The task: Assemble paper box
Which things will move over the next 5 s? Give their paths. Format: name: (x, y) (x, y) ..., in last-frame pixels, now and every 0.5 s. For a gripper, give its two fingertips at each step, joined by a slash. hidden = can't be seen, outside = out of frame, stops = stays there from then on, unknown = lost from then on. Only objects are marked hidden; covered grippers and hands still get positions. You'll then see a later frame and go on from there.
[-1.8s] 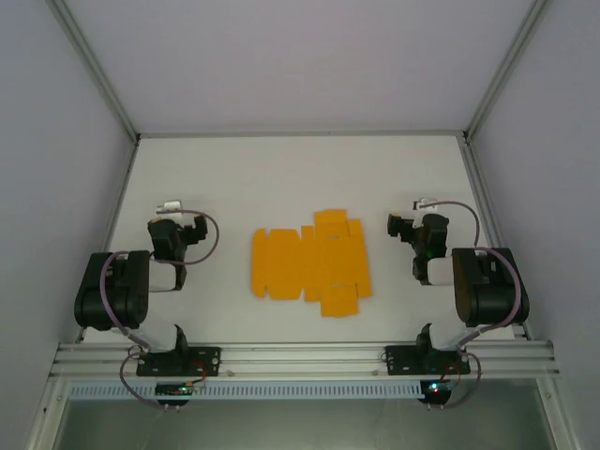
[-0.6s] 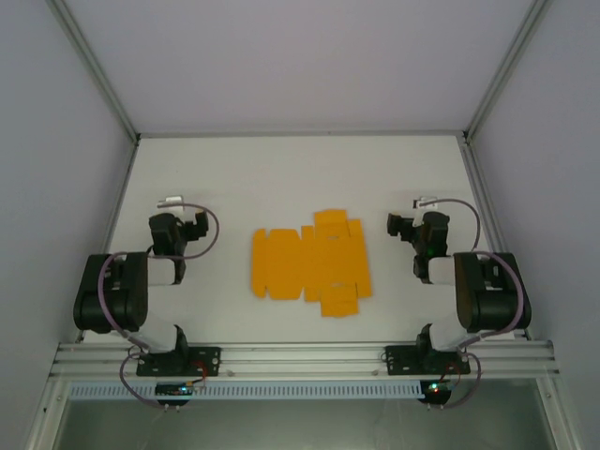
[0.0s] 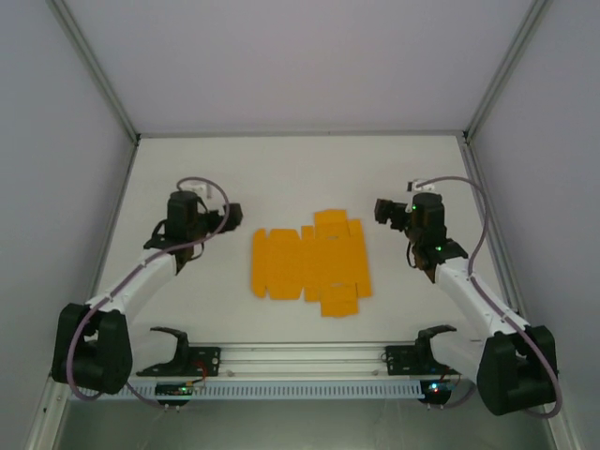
orange cardboard box blank: (313, 262) (313, 262) (315, 261) (317, 244) (314, 222) (310, 216) (304, 236) (302, 256) (300, 244) (297, 244) (294, 245)
robot's left gripper: (205, 206)/(235, 203) (246, 256)/(268, 251) (267, 256)/(275, 252) (271, 233)/(271, 232) (265, 212)/(265, 212) (261, 213)/(262, 213) (232, 226)/(254, 219) (221, 232)/(248, 226) (239, 201)/(264, 197) (262, 206)/(278, 203) (270, 205)/(282, 203)
robot's right gripper: (385, 201)/(419, 204) (365, 223)/(397, 224) (362, 228)/(393, 230) (358, 233)/(387, 235) (364, 229)/(377, 231) (361, 225)/(364, 225) (351, 229)/(351, 229) (336, 223)/(336, 223) (317, 206)/(317, 206) (314, 207)/(314, 207) (310, 208)/(310, 208)

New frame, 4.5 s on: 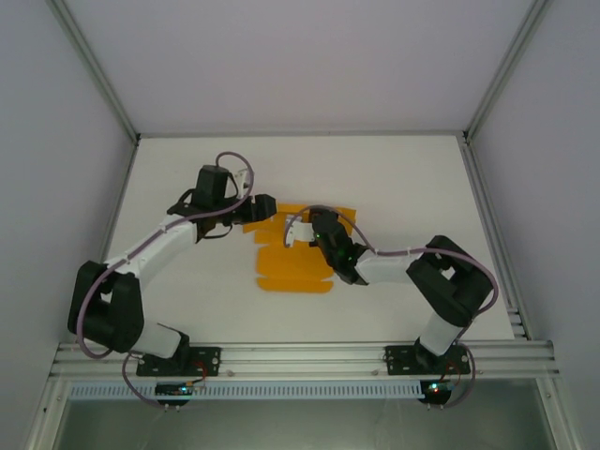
orange cardboard box blank: (297, 244) (294, 245) (291, 246) (289, 246) (289, 246) (290, 245) (288, 245) (286, 244) (285, 243) (290, 243) (302, 244)
robot's left gripper: (262, 206)/(278, 203) (270, 205)/(282, 202) (276, 203)/(276, 203) (254, 205)/(275, 200) (208, 236)/(235, 227) (224, 235)/(246, 229) (241, 227)/(261, 225) (258, 224)/(268, 224) (264, 224)/(265, 224) (255, 228)/(268, 227) (225, 211)/(253, 209)
robot's right gripper: (314, 208)/(314, 207) (310, 208)/(310, 208) (310, 210)/(310, 210) (309, 211)/(309, 211) (324, 212)/(324, 212) (324, 214)/(324, 214) (322, 214)/(322, 214) (320, 212)/(320, 212) (321, 213)/(321, 213) (319, 211)/(319, 211) (314, 209)/(314, 209)

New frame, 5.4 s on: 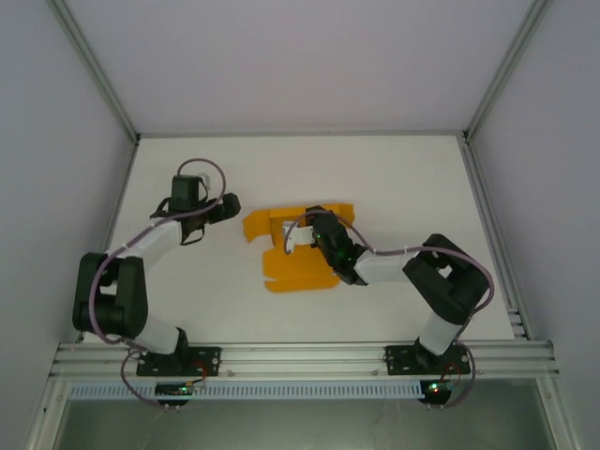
orange cardboard box blank: (301, 244) (302, 244) (304, 244) (306, 243) (305, 241) (305, 241) (304, 241) (303, 240) (299, 238) (292, 236) (288, 238)
robot's left gripper: (207, 207)/(235, 199) (229, 212)/(251, 209) (254, 220)/(264, 221) (265, 221)/(274, 223) (264, 223)/(273, 227) (272, 220)/(282, 226) (274, 218)/(279, 220) (276, 214)/(278, 215) (278, 209)/(279, 210) (270, 210)/(271, 211) (273, 213)/(275, 213)
robot's right gripper: (310, 208)/(310, 208) (312, 211)/(312, 211) (311, 210)/(311, 210) (312, 209)/(312, 209) (313, 208)/(313, 208) (312, 213)/(312, 213) (314, 214)/(314, 214) (315, 212)/(315, 212) (315, 210)/(315, 210) (323, 224)/(341, 196) (327, 231)/(343, 216)

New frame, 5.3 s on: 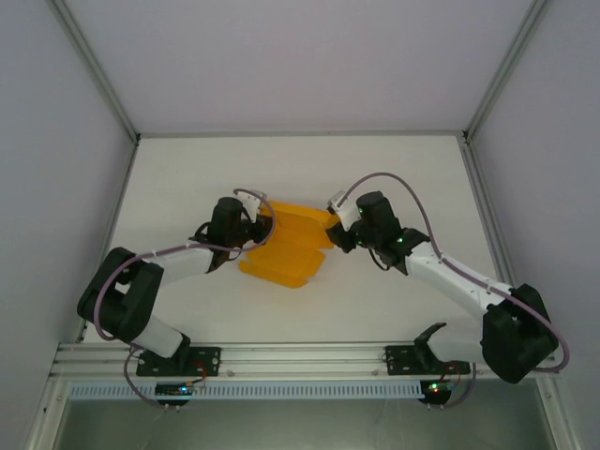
robot's left gripper: (273, 214)/(274, 215) (266, 202)/(268, 202) (266, 204)/(267, 204) (255, 224)/(263, 225) (253, 221)/(263, 222) (260, 219)/(262, 219) (260, 219)/(261, 219) (256, 221)/(257, 221) (259, 222)/(260, 223) (258, 220)/(259, 220) (255, 216)/(256, 216)
robot's right gripper: (329, 227)/(333, 224) (324, 219)/(325, 219) (323, 220)/(324, 220) (320, 232)/(321, 232) (321, 230)/(322, 229) (321, 231)/(323, 229) (327, 236)/(354, 220) (326, 216)/(356, 203) (309, 221)/(338, 207) (311, 212)/(344, 205) (337, 228)/(369, 227)

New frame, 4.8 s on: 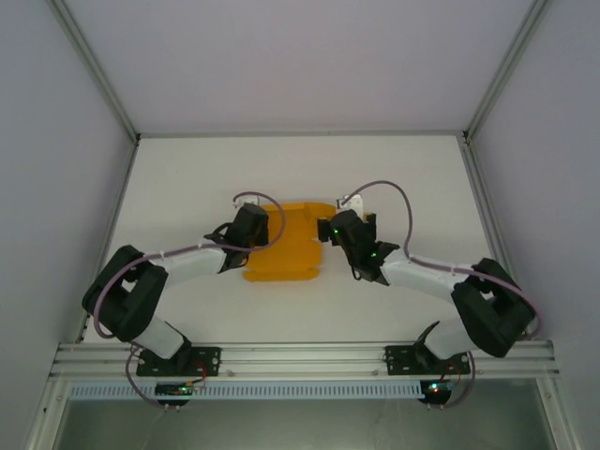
robot's right gripper: (327, 218)/(361, 214) (332, 232)/(363, 231) (326, 223)/(356, 221) (330, 223)/(361, 219) (318, 222)/(347, 215) (305, 222)/(332, 221) (324, 221)/(345, 222) (317, 212)/(327, 211) (311, 212)/(311, 212) (294, 216)/(295, 216) (291, 219)/(300, 216)

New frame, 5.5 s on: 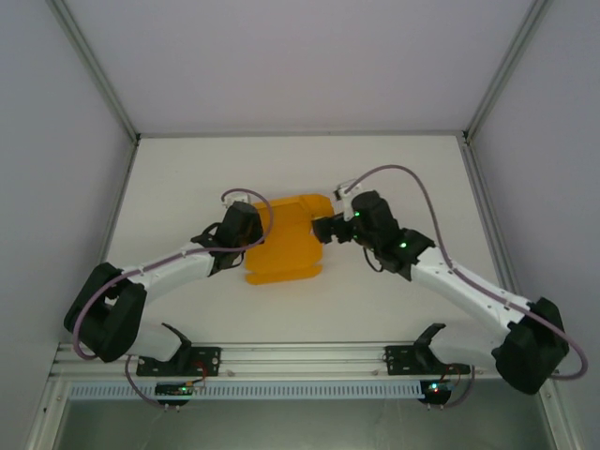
orange cardboard box blank: (284, 237) (284, 237) (282, 237) (282, 237) (286, 238) (287, 236) (288, 233) (289, 232) (291, 231) (295, 229) (301, 231)
robot's left gripper: (253, 218)/(254, 218) (254, 216)/(255, 216) (254, 215)/(255, 215) (254, 214)/(255, 214) (255, 223)/(256, 223) (260, 217)/(261, 217) (261, 217)/(262, 217) (261, 217)/(262, 217) (261, 216)/(262, 216) (265, 216)/(266, 215) (272, 216)/(273, 216)
robot's right gripper: (318, 218)/(351, 205) (348, 214)/(372, 208) (329, 216)/(345, 206) (307, 228)/(316, 219) (307, 225)/(311, 223) (311, 217)/(312, 217) (306, 216)/(315, 213) (303, 216)/(314, 211) (304, 209)/(311, 206) (316, 203)/(318, 203) (324, 205)/(326, 205)

